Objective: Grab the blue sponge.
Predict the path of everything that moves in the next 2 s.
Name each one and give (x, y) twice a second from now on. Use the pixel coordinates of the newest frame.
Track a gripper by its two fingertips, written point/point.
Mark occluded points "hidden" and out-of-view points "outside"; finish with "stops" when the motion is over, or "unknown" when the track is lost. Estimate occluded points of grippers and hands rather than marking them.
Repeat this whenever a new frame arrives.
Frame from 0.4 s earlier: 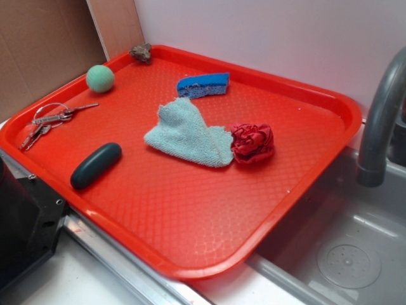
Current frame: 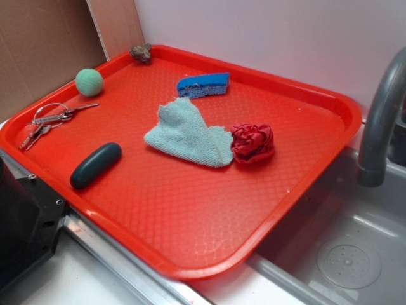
green ball: (89, 83) (97, 79) (107, 76) stops
robot's right gripper: outside (101, 10)/(128, 33) (170, 43)/(188, 63) (185, 63)/(201, 81) (191, 79)/(204, 94)

